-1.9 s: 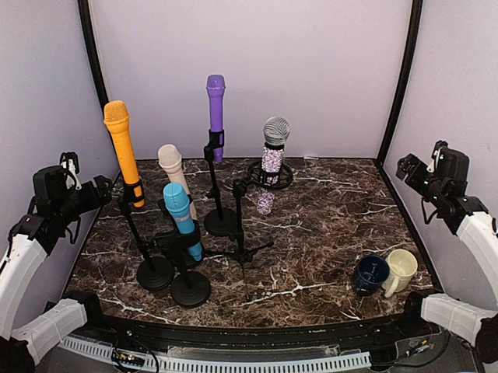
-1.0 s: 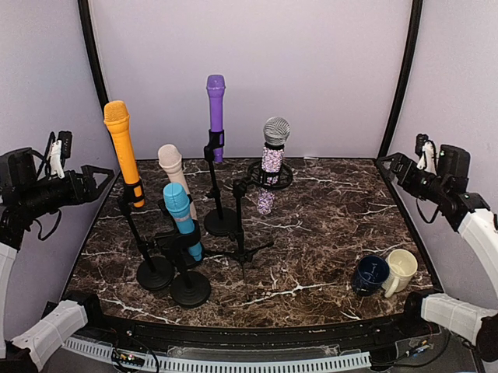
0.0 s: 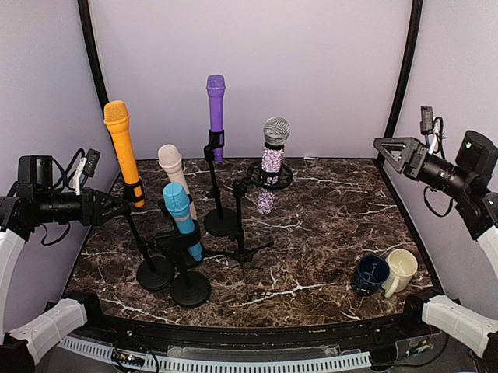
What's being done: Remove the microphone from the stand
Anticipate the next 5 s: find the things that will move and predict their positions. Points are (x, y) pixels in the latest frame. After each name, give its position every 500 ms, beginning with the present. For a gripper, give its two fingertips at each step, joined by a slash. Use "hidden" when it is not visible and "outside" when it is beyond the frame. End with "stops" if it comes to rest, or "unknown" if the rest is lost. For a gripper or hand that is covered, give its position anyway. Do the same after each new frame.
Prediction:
orange microphone: (125, 152) (127, 151) (126, 150) (121, 148) (118, 143) (119, 142) (119, 141) (120, 141) (114, 143) (105, 145) (101, 145)
tall black round-base stand: (144, 245) (144, 245) (144, 245) (142, 242) (140, 237) (142, 236) (143, 235) (143, 235) (142, 235) (139, 236) (138, 236)
robot's left gripper: (119, 201)/(128, 204) (125, 202)/(130, 204) (127, 198)/(131, 201) (122, 198)/(126, 202) (121, 184)/(125, 187) (122, 181)/(126, 184) (124, 187)/(128, 190) (123, 189)/(127, 193) (124, 188)/(127, 192) (113, 188)/(128, 200) (102, 184)/(118, 194)
robot's right gripper: (374, 142)/(383, 150) (364, 143)/(373, 151) (364, 141)/(374, 149) (363, 145)/(375, 153) (365, 146)/(378, 154) (361, 157)/(367, 161) (303, 255)/(320, 246) (254, 272)/(279, 259) (235, 275)/(260, 263) (239, 266)/(264, 257) (248, 261)/(273, 255)

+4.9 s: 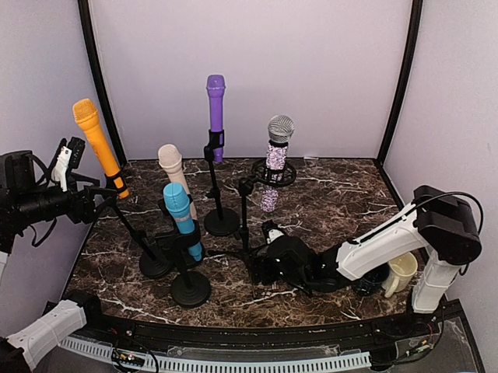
orange microphone: (100, 146) (106, 141) (112, 139) (117, 138) (118, 138) (119, 139) (120, 141) (121, 142) (121, 142) (123, 143) (131, 146)
robot's left gripper: (101, 182)/(117, 193) (104, 184)/(121, 193) (113, 180)/(119, 183) (114, 182)/(116, 183) (115, 182)/(117, 184) (115, 183)/(118, 184) (116, 188)/(118, 190) (120, 191)/(121, 193) (116, 187)/(124, 197) (119, 190)/(122, 193) (125, 196)/(127, 199)
robot's right gripper: (247, 262)/(272, 255) (249, 260)/(274, 254) (249, 259)/(274, 253) (248, 256)/(273, 249) (264, 236)/(291, 226) (192, 174)/(229, 161) (127, 148)/(167, 133) (113, 154)/(148, 137) (112, 163)/(145, 145) (114, 161)/(147, 143) (114, 150)/(147, 134)

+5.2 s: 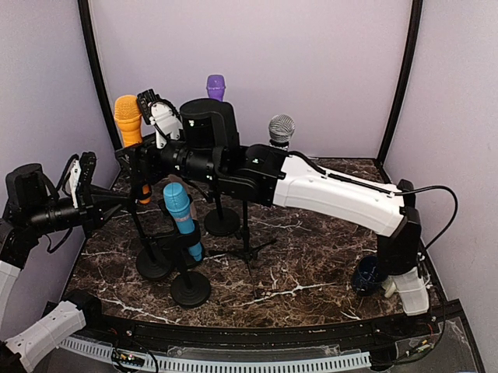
orange microphone: (134, 147) (135, 145) (126, 152) (125, 152) (121, 147) (121, 133) (107, 132) (88, 135) stops
tall black round-base stand: (146, 237) (144, 237) (142, 240) (142, 239) (131, 236) (125, 217) (122, 217) (117, 219) stops
robot's left gripper: (126, 197)/(128, 201) (118, 192)/(128, 207) (118, 193)/(130, 207) (124, 199)/(128, 204) (117, 193)/(122, 197) (114, 174)/(121, 177) (113, 169)/(120, 170) (94, 171)/(115, 173) (75, 170)/(101, 171) (98, 179)/(113, 183) (115, 185)/(124, 195)
robot's right gripper: (118, 155)/(143, 142) (125, 148)/(137, 142) (117, 157)/(129, 149) (116, 158)/(129, 150) (106, 156)/(143, 132) (144, 172)/(181, 148) (152, 206)/(187, 181) (163, 212)/(187, 195) (168, 208)/(184, 197) (168, 206)/(185, 195) (168, 203)/(185, 193)

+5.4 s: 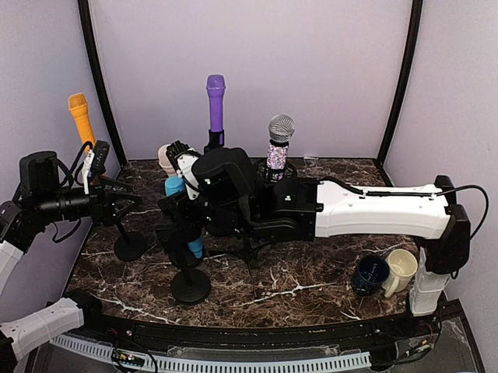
blue microphone: (184, 214) (184, 214) (184, 214) (184, 214) (184, 214) (188, 216) (188, 217) (190, 216) (209, 212) (236, 223) (281, 219)
robot's left gripper: (133, 189)/(142, 200) (161, 210)/(170, 225) (167, 218)/(178, 237) (171, 226)/(179, 240) (171, 228)/(178, 241) (172, 228)/(179, 242) (168, 225)/(179, 248) (171, 233)/(174, 240) (171, 234)/(174, 242) (166, 226)/(177, 248) (156, 214)/(171, 232)
robot's right gripper: (166, 202)/(184, 192) (167, 201)/(185, 191) (167, 201)/(185, 191) (167, 201)/(185, 191) (167, 201)/(185, 191) (173, 203)/(192, 193) (173, 203)/(191, 193) (173, 202)/(192, 193) (190, 200)/(209, 191) (221, 209)/(239, 199) (291, 205)/(307, 204)

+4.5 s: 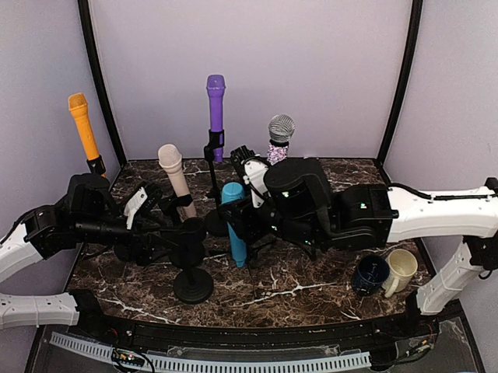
blue microphone: (236, 223) (281, 219) (326, 208) (349, 200) (353, 206) (351, 212) stops
robot's left gripper: (166, 226)/(177, 248) (156, 214)/(171, 232) (136, 197)/(156, 207) (129, 195)/(150, 207) (130, 197)/(150, 210) (133, 198)/(154, 212) (133, 198)/(154, 212) (138, 186)/(160, 195) (148, 185)/(168, 196) (152, 191)/(169, 205) (155, 193)/(171, 209)
robot's right gripper: (221, 209)/(239, 199) (291, 205)/(307, 204) (331, 180)/(345, 184) (351, 171)/(363, 176) (346, 178)/(358, 181) (344, 190)/(357, 193) (340, 187)/(362, 192) (348, 169)/(373, 177) (357, 113)/(382, 125) (292, 104)/(314, 105) (185, 134)/(220, 119)

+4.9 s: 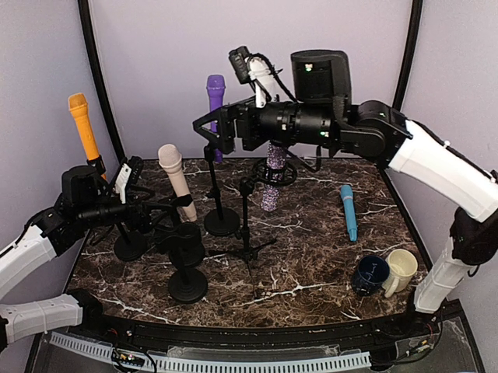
pale pink microphone: (178, 181) (178, 181) (178, 181) (179, 181) (179, 181) (181, 180) (180, 180) (182, 164) (188, 148) (225, 145) (289, 182)
robot's left gripper: (155, 193)/(171, 209) (153, 191)/(170, 207) (152, 191)/(169, 207) (151, 190)/(169, 207) (158, 197)/(174, 214) (162, 200)/(174, 214) (165, 204)/(171, 211) (164, 204)/(170, 212) (164, 204)/(169, 211) (150, 191)/(167, 209) (141, 188)/(160, 205)
robot's right gripper: (195, 126)/(229, 113) (161, 159)/(197, 142) (157, 164)/(187, 148) (159, 168)/(181, 156) (160, 166)/(177, 157) (162, 165)/(178, 156) (161, 165)/(177, 156) (164, 157)/(181, 149) (172, 127)/(190, 119) (215, 110)/(231, 104) (304, 141)/(313, 138)

